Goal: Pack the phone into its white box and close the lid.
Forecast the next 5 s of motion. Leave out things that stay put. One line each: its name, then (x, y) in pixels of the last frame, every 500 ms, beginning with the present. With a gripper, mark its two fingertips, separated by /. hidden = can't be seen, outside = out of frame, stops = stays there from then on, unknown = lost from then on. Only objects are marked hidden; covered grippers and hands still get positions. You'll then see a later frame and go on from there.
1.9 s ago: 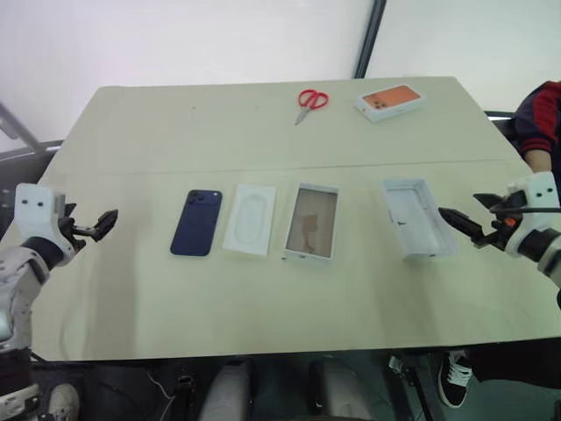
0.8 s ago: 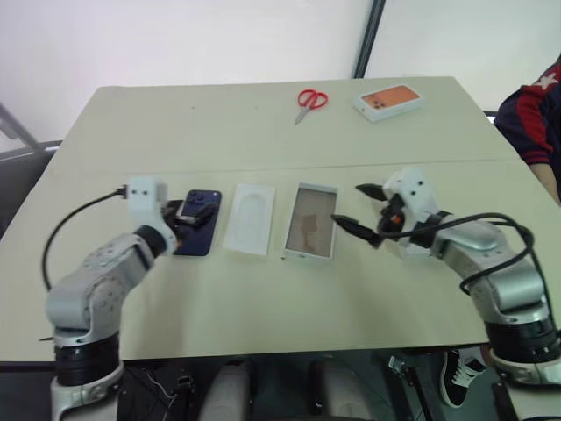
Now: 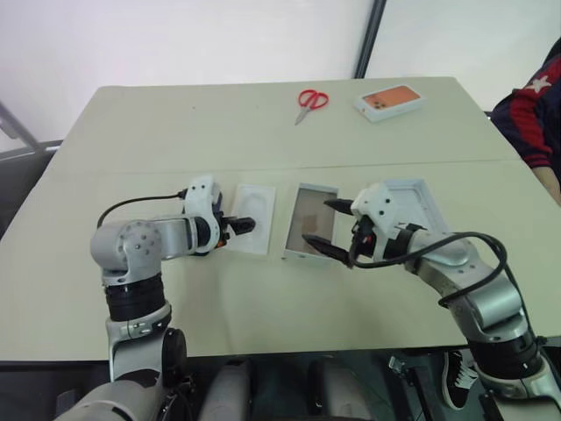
white insert tray: (250, 219) (251, 212) (295, 188) (318, 211) (313, 220) (315, 220) (313, 220) (305, 231) (298, 241) (292, 244) (291, 244)
white box base: (312, 223) (312, 223) (312, 223) (312, 223) (312, 223) (312, 223) (312, 223) (305, 233) (298, 243) (292, 246) (291, 246)
left gripper: (255, 223)/(243, 226) (241, 225)/(238, 218) (278, 191)/(275, 197) (305, 208)/(303, 215) (311, 209)/(302, 212) (241, 233)/(213, 219) (234, 255)/(209, 233) (233, 253)/(209, 231) (232, 251)/(209, 228) (211, 243)/(187, 223) (184, 220)/(172, 218)
right gripper: (302, 235)/(323, 202) (303, 237)/(324, 204) (339, 238)/(361, 206) (348, 237)/(371, 206) (341, 232)/(364, 198) (319, 204)/(317, 198) (308, 229)/(309, 221) (308, 253)/(310, 247) (308, 278)/(311, 273) (289, 268)/(292, 230) (246, 235)/(248, 218)

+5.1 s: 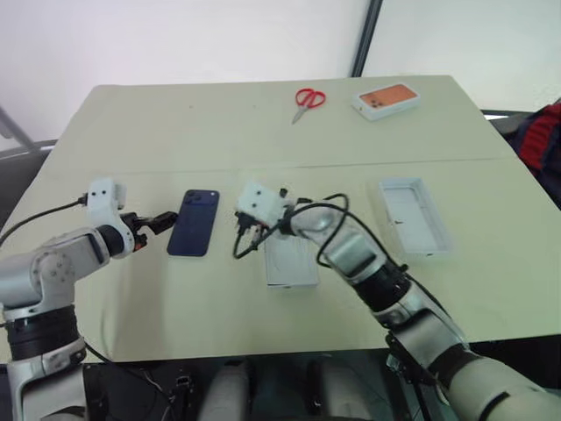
dark blue phone: (196, 223) (198, 222) (201, 219) (202, 213) (197, 217) (200, 210) (199, 208) (274, 215) (290, 249) stops
left gripper: (178, 215)/(170, 218) (194, 225)/(188, 226) (210, 226)/(204, 230) (219, 219)/(214, 227) (215, 214)/(207, 220) (195, 210)/(193, 217) (185, 208)/(185, 214) (262, 217)/(262, 223) (277, 246)/(276, 252) (284, 240)/(277, 245) (235, 237)/(209, 224)
right gripper: (237, 227)/(238, 218) (212, 241)/(214, 233) (212, 243)/(215, 235) (216, 243)/(218, 235) (215, 246)/(216, 239) (216, 246)/(217, 239) (224, 232)/(225, 225) (319, 208)/(322, 203) stops

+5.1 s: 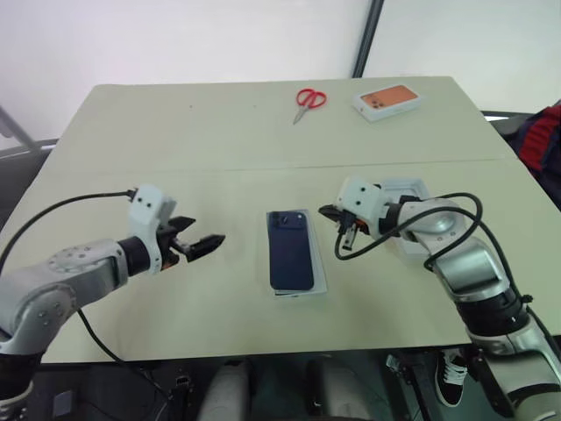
dark blue phone: (290, 250) (291, 250) (295, 251) (296, 252) (297, 252) (307, 251) (346, 245) (360, 247) stops
white box base: (297, 253) (297, 253) (297, 253) (297, 253) (298, 253) (307, 252) (346, 246) (360, 249) stops
left gripper: (225, 237)/(195, 220) (232, 281)/(213, 248) (226, 284)/(208, 249) (233, 268)/(216, 240) (258, 257)/(253, 248) (283, 262)/(277, 253) (323, 253)/(317, 245) (334, 254)/(328, 245) (326, 247)/(320, 238) (309, 249)/(304, 238) (296, 246)/(292, 234)
right gripper: (318, 211)/(321, 207) (272, 244)/(275, 239) (268, 250)/(270, 244) (291, 241)/(294, 236) (334, 239)/(337, 233) (332, 257)/(334, 250) (371, 253)/(373, 246) (386, 252)/(390, 241) (393, 246)/(401, 225) (395, 235)/(403, 216) (390, 228)/(390, 222)

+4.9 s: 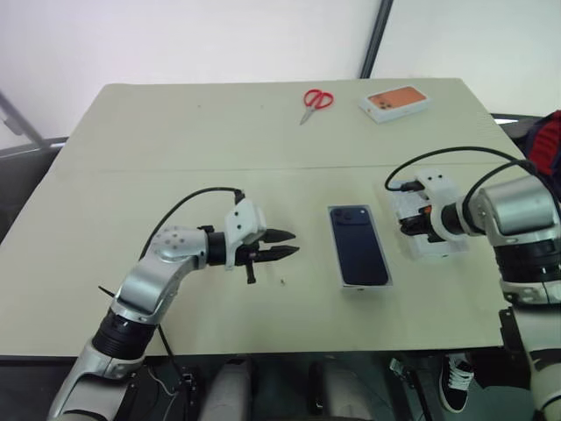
white box lid with blue phone picture: (426, 219) (367, 219) (308, 218) (309, 228) (340, 232) (338, 238) (338, 238) (350, 240) (363, 243) stops
left gripper: (300, 248)/(295, 236) (283, 237)/(278, 226) (266, 225)/(260, 216) (295, 222)/(290, 212) (331, 221)/(325, 210) (312, 211)/(306, 202) (311, 235)/(305, 226) (320, 242)/(315, 232) (334, 248)/(328, 238) stops
right gripper: (401, 229)/(400, 221) (349, 227)/(352, 223) (297, 224)/(305, 226) (311, 225)/(317, 226) (366, 198)/(373, 194) (378, 210)/(390, 197) (370, 227)/(375, 219) (376, 233)/(379, 228) (387, 238)/(390, 233) stops

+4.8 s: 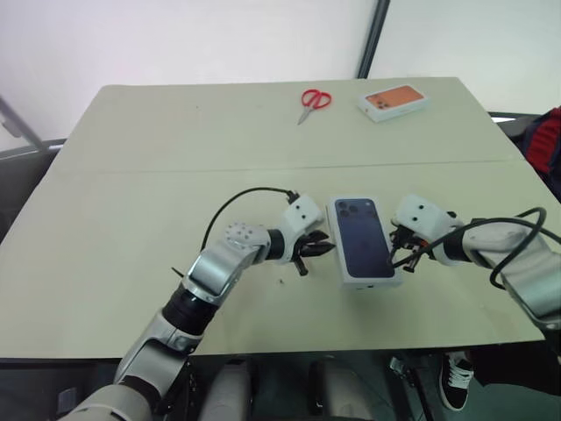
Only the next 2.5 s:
left gripper: (336, 246)/(330, 236) (335, 246)/(329, 236) (335, 246)/(329, 237) (334, 246)/(328, 237) (324, 236)/(318, 227) (339, 222)/(332, 215)
right gripper: (389, 237)/(392, 232) (388, 236)/(390, 230) (387, 237)/(390, 232) (387, 240)/(389, 234) (391, 240)/(395, 236) (384, 262)/(389, 257)

